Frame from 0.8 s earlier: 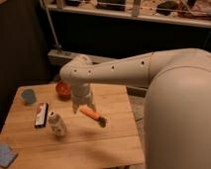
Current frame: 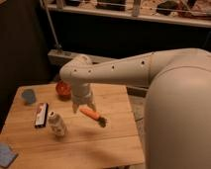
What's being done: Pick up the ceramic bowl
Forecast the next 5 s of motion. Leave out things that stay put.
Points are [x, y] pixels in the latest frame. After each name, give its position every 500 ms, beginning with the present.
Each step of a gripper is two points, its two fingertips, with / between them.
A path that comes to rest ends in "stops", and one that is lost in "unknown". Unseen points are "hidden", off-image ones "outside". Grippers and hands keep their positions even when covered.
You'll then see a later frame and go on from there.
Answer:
robot's right gripper: [75, 111]/[95, 109] [75, 111]/[95, 109] [75, 111]/[95, 109] [75, 111]/[95, 109] [74, 110]/[95, 108] [72, 107]/[92, 104] [70, 98]/[90, 95] [68, 88]/[88, 85] [64, 74]/[83, 70] [63, 68]/[81, 65] [65, 70]/[82, 67]

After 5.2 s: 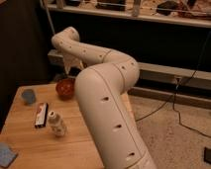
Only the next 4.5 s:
red-brown ceramic bowl: [66, 89] [66, 89] [66, 89] [68, 89] [66, 86] [66, 82] [69, 80] [70, 84] [70, 87] [70, 87]
robot's right gripper: [67, 73]/[83, 70] [69, 80]/[85, 77] [70, 87]/[84, 84] [74, 89]/[80, 88] [74, 84]/[75, 84] [76, 80]/[77, 80] [80, 78]/[81, 78] [80, 82]/[81, 82] [80, 84]/[82, 84] [81, 84]/[82, 83]

